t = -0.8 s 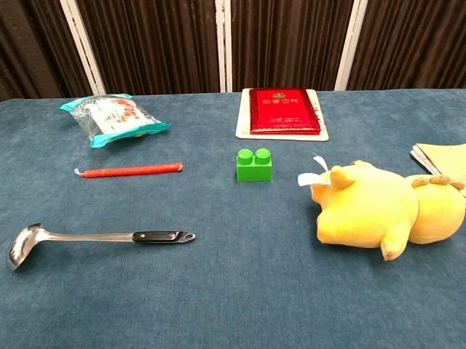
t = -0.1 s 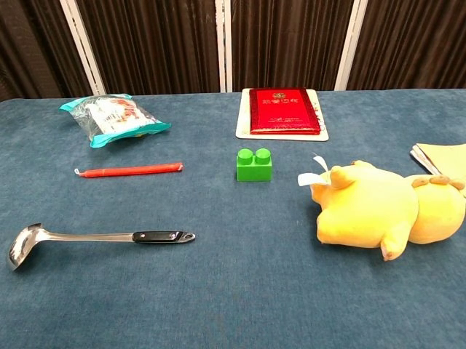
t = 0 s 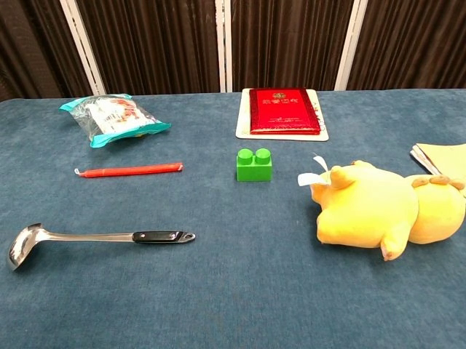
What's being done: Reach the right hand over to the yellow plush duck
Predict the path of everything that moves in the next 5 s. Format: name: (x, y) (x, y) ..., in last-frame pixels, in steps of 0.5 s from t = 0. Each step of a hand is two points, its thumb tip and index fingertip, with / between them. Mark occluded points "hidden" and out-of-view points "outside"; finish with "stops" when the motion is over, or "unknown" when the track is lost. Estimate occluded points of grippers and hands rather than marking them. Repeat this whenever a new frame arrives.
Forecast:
yellow plush duck: (385, 207) (385, 207) (385, 207) (385, 207) (385, 208) (384, 209) (385, 202) (377, 209) (369, 207) (376, 205) (374, 203)
right robot hand: outside outside outside outside (405, 198)/(361, 161) (405, 209)/(360, 169) (425, 196)/(385, 160) (399, 215)/(362, 173) (381, 217)/(344, 174) (413, 205)/(375, 162) (458, 178)/(416, 129)

